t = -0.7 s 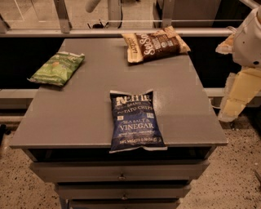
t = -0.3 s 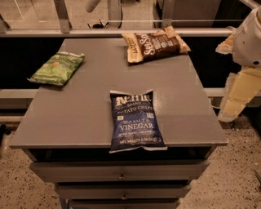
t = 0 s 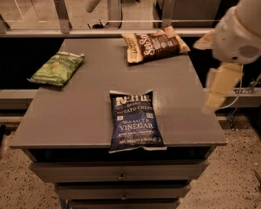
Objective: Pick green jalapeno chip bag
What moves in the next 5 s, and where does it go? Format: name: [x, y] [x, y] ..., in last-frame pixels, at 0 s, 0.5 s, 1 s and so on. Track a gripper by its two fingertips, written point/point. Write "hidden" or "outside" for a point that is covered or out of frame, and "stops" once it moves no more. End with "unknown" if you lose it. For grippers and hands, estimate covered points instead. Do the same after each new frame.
green jalapeno chip bag: [57, 69] [57, 69] [57, 69] [57, 69] [57, 69] [57, 69] [57, 69] [57, 69] [57, 68] [54, 67] [51, 66]
robot gripper: [208, 111]/[195, 46] [172, 101]/[154, 43] [140, 94]/[122, 40] [116, 90]/[102, 38] [104, 89]/[96, 39] [91, 88]/[90, 39] [75, 88]/[79, 42] [57, 89]/[65, 47] [49, 89]/[59, 51] [45, 86]/[56, 56] [46, 79]/[53, 64]

